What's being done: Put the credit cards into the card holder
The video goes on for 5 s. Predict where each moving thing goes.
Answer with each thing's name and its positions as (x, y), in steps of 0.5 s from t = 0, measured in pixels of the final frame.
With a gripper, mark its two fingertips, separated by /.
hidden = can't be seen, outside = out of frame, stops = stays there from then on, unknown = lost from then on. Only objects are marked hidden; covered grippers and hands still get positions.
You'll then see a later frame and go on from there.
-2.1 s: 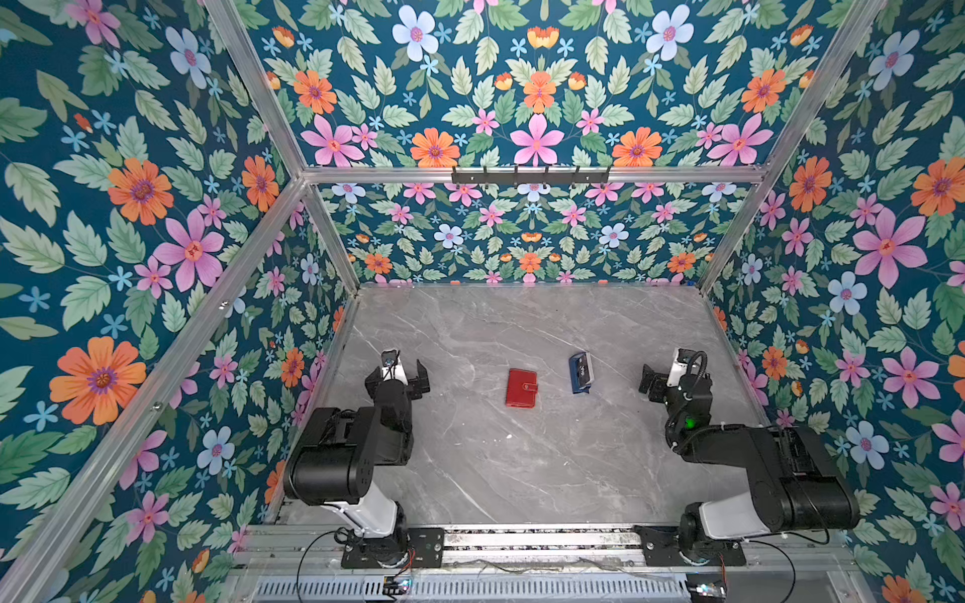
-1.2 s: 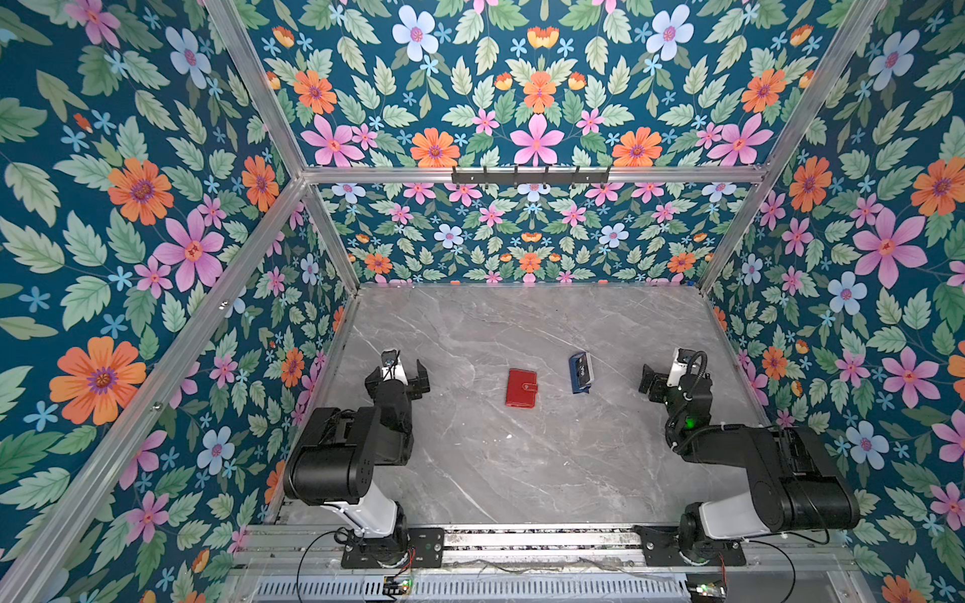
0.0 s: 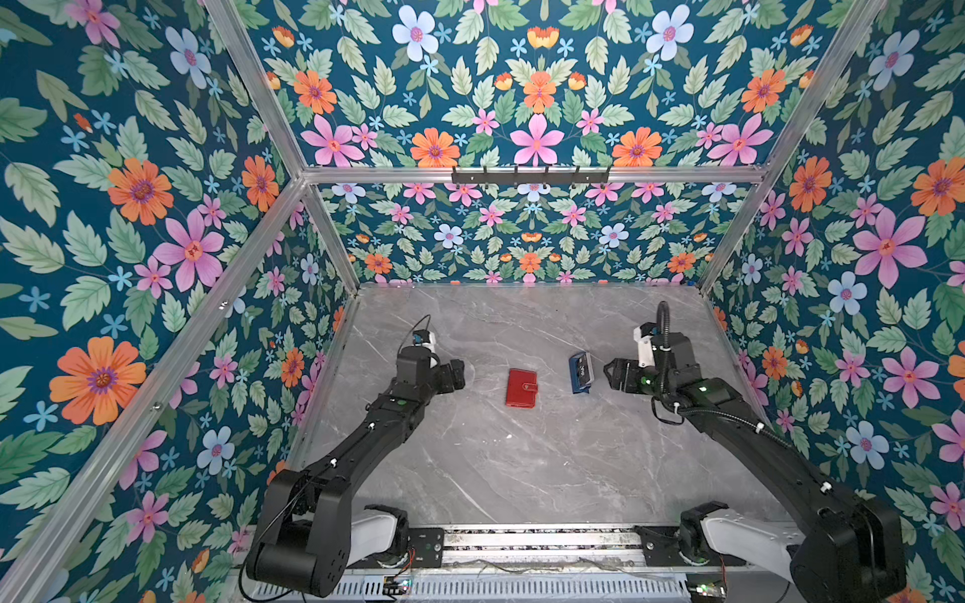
robot's left gripper: (432, 368)/(462, 363) (486, 388)/(504, 386) (498, 389)/(510, 387) (504, 389)/(514, 387) (514, 387)/(514, 387) (516, 389)/(516, 389) (517, 391)/(517, 391) (516, 392)/(516, 392) (505, 397)/(513, 395) (508, 391)/(523, 389) (512, 390)/(527, 389)
robot's right gripper: (604, 369)/(632, 371) (553, 385)/(562, 384) (538, 383)/(543, 383) (535, 386)/(540, 386) (538, 388)/(544, 389) (529, 385)/(539, 386) (526, 389)/(535, 388) (534, 388)/(535, 388) (542, 386)/(542, 386) (537, 378)/(537, 378) (535, 373)/(535, 373)

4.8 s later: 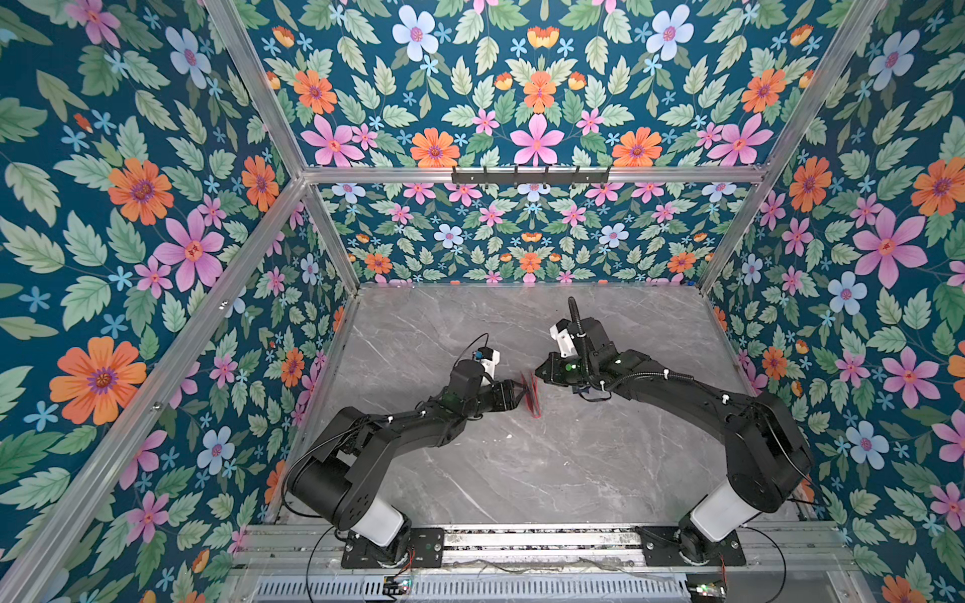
red card holder wallet: (529, 395) (531, 397) (533, 398) (536, 398) (538, 398) (538, 398) (538, 398) (545, 398) (551, 398) stops
robot's left gripper: (509, 390)/(525, 388) (512, 393)/(526, 392) (507, 392)/(522, 390) (510, 395)/(519, 394) (513, 398)/(520, 396) (519, 398)/(519, 398) (517, 388)/(517, 388) (514, 398)/(523, 396) (518, 402)/(529, 401) (522, 402)/(530, 401) (528, 399)/(528, 399)
robot's right gripper: (536, 372)/(536, 372) (538, 375)/(538, 375) (556, 380)/(556, 380) (569, 382)/(569, 382) (573, 382)/(573, 382) (573, 383)/(573, 383) (564, 381)/(564, 381) (581, 386)/(581, 386) (591, 399)/(591, 399) stops

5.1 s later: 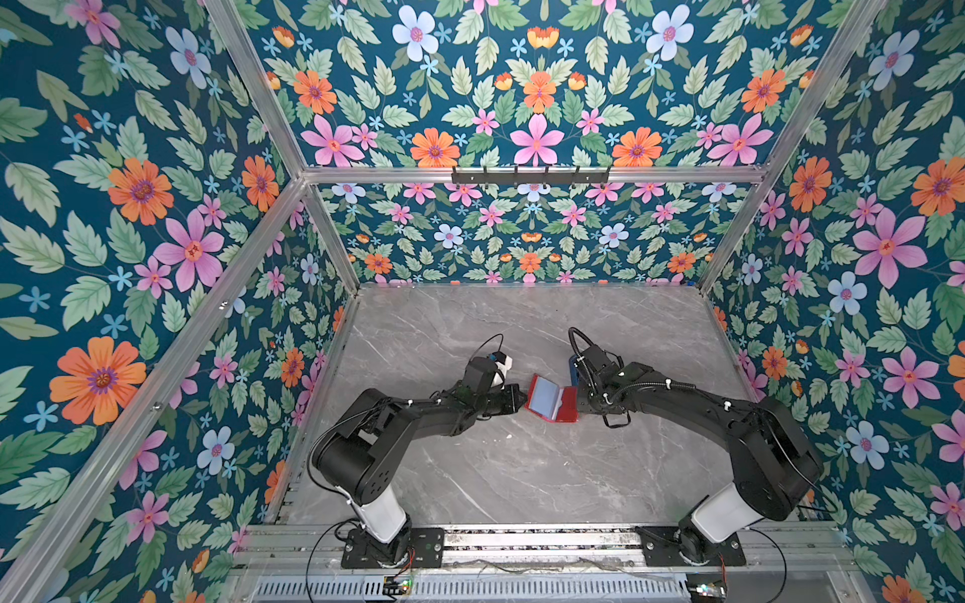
red card holder wallet: (552, 399) (532, 398) (531, 399) (532, 401) stops
robot's left gripper: (527, 398)/(527, 398) (511, 395)/(511, 395) (518, 398)/(518, 398) (521, 396)/(521, 396) (523, 399)/(523, 399) (501, 407)/(512, 407) (502, 382)/(520, 384) (531, 396)/(538, 397) (535, 404)/(541, 404) stops
robot's right gripper: (588, 404)/(588, 404) (555, 392)/(555, 392) (551, 386)/(557, 387) (553, 383)/(563, 384) (544, 400)/(550, 401) (545, 404)/(549, 404) (546, 404)/(549, 404) (547, 404)/(550, 404) (547, 404)/(549, 404) (546, 403)/(548, 404) (556, 403)/(560, 404)

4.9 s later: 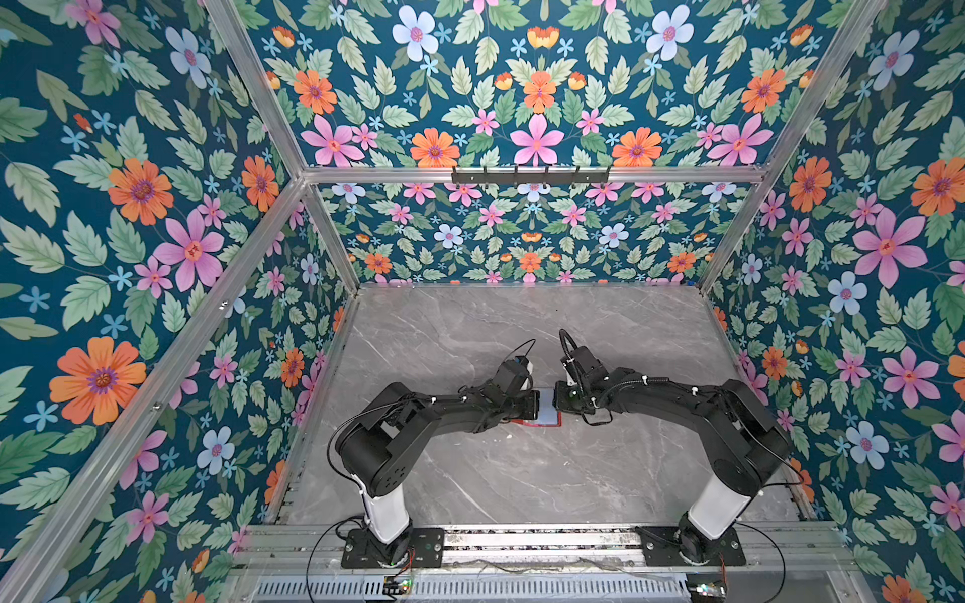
robot's left gripper: (538, 404)/(538, 404) (537, 404)/(537, 404) (534, 403)/(540, 403) (514, 392)/(527, 393) (521, 402)/(524, 402) (516, 404)/(521, 404) (543, 373)/(556, 374) (562, 363)/(577, 364) (564, 368)/(575, 368) stops
robot's right gripper: (553, 403)/(559, 404) (555, 406)/(558, 406) (548, 405)/(555, 406) (529, 401)/(540, 403) (529, 405)/(535, 406) (533, 398)/(542, 399) (563, 378)/(574, 379) (585, 365)/(603, 369) (581, 365)/(596, 367) stops

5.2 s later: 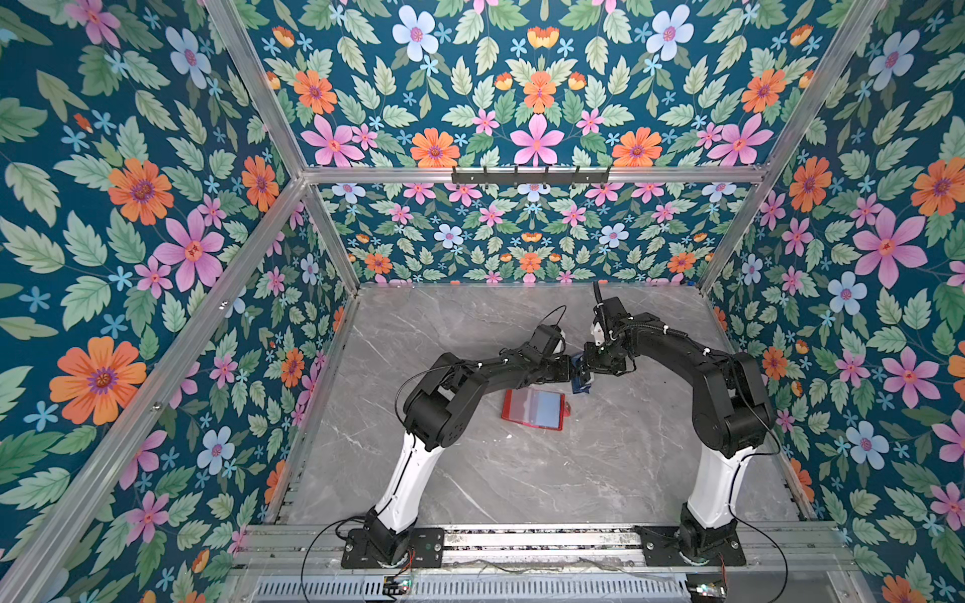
black credit card: (584, 369) (585, 368) (587, 368) (587, 367) (589, 365) (592, 365) (573, 381) (552, 395) (547, 402) (542, 405) (540, 408)
robot's left gripper: (568, 371)/(574, 371) (568, 371)/(573, 371) (569, 371)/(573, 371) (569, 371)/(573, 371) (567, 372)/(572, 372) (564, 367)/(576, 366) (518, 375)/(531, 375) (496, 397)/(507, 396) (505, 405)/(506, 405) (506, 412)/(506, 412) (506, 415)/(506, 415)
robot's right gripper: (586, 369)/(595, 370) (588, 368)/(596, 369) (590, 368)/(595, 368) (591, 366)/(591, 366) (591, 366)/(591, 366) (594, 365)/(594, 365) (574, 383)/(574, 383) (550, 396)/(550, 396) (547, 403)/(547, 403) stops

